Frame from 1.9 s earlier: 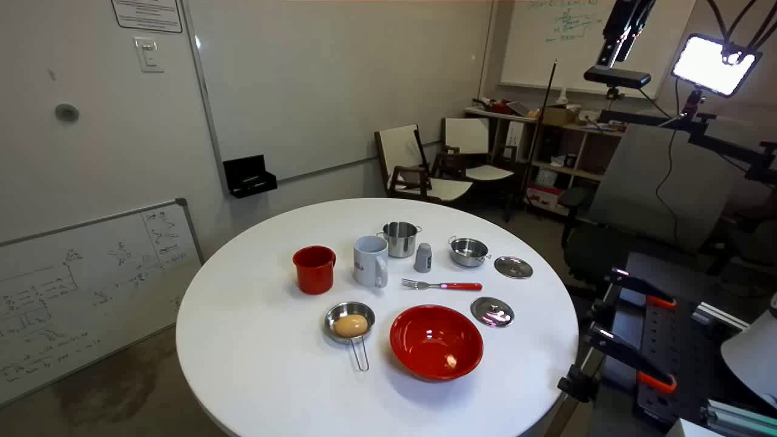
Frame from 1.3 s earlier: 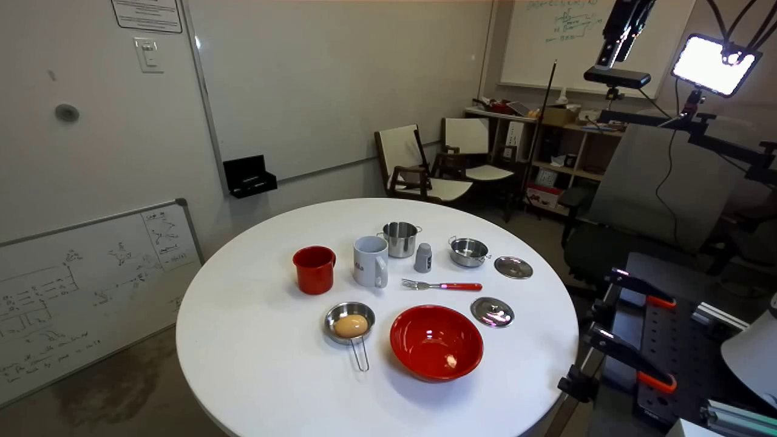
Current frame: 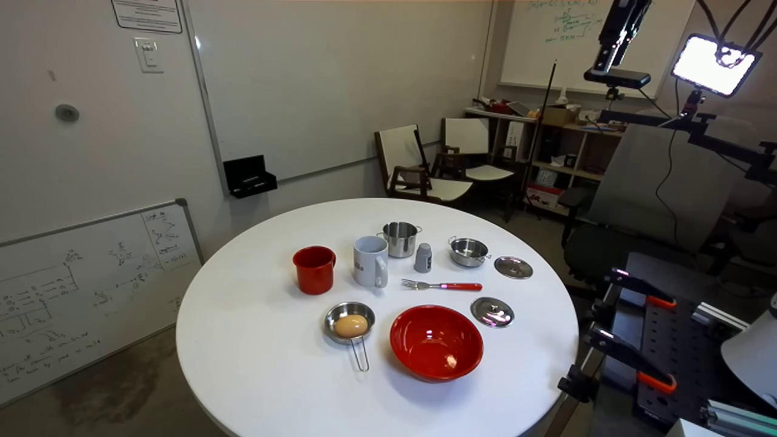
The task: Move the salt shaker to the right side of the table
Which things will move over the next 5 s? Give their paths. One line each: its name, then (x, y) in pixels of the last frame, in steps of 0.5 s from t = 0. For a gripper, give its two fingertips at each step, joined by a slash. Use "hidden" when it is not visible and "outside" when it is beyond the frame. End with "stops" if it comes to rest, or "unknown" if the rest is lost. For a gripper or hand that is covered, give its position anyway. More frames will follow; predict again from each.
gripper: (611, 62)/(597, 72) (574, 84)/(564, 98) (532, 128)/(528, 147) (508, 166)/(510, 187) (500, 174)/(504, 194) (490, 184)/(492, 205) (456, 205)/(454, 225) (425, 225)/(423, 243) (424, 233)/(421, 251) (425, 237)/(422, 255) (427, 249)/(425, 258)

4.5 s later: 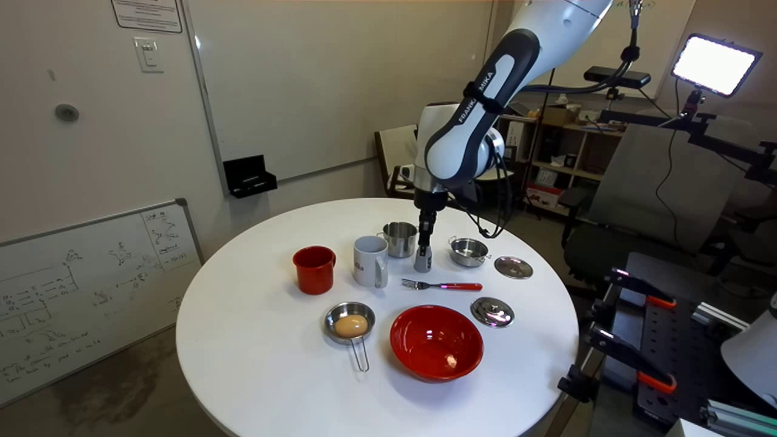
grey salt shaker: (424, 257) (424, 255) (424, 252) (433, 231) (449, 211) (467, 200) (477, 200) (490, 205) (494, 218) (497, 230) (502, 238)
gripper: (425, 238)/(422, 255) (427, 249)/(426, 258) (427, 248)/(425, 256) (434, 221)/(431, 229) (454, 204)/(447, 210) (477, 193)/(466, 197) (482, 194)/(471, 198) (497, 200)/(485, 202) (504, 213)/(492, 213) (506, 227)/(493, 226) (515, 236)/(502, 234)

